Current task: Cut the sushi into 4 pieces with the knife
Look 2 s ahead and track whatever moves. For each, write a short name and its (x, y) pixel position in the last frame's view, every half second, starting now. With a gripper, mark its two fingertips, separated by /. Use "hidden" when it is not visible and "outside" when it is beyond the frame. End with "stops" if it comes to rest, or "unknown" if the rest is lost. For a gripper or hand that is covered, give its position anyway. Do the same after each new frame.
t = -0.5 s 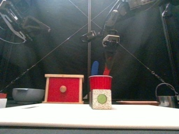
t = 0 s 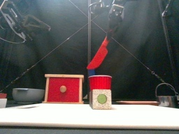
red plastic knife: (100, 53) (97, 36) (96, 32) (95, 34) (94, 36)
left gripper: (51, 27)/(50, 30) (51, 18)/(55, 30) (65, 24)/(66, 35) (72, 27)/(70, 35) (77, 29)/(72, 35)
right gripper: (109, 40)/(107, 37) (112, 28)/(112, 26) (115, 28)/(116, 25) (114, 30)/(114, 27) (113, 31)/(114, 28)

